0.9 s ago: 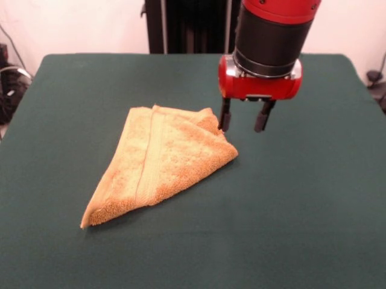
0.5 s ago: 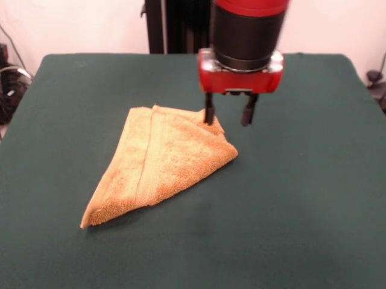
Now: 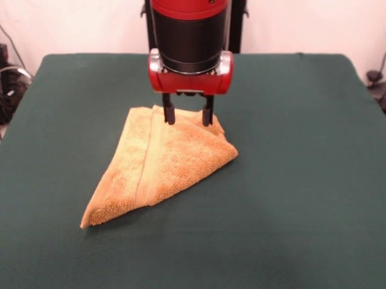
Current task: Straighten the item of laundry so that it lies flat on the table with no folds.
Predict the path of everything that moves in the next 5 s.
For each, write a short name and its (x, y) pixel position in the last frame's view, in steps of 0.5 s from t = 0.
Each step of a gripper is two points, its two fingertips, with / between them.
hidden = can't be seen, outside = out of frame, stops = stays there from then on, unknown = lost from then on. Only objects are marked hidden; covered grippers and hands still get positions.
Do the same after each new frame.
gripper: (202, 124)/(175, 122) (211, 120)/(185, 119) (241, 110)/(214, 110) (265, 113)/(236, 113) (263, 121)/(235, 121) (261, 124)/(234, 125) (254, 129)/(227, 129) (225, 131)/(199, 131) (202, 133)/(176, 132) (219, 134)/(192, 133) (241, 135)/(215, 135)

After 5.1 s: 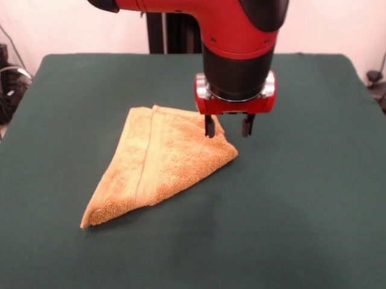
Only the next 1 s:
gripper: (241, 135)/(215, 135) (240, 139)/(215, 139) (236, 152)/(212, 152)

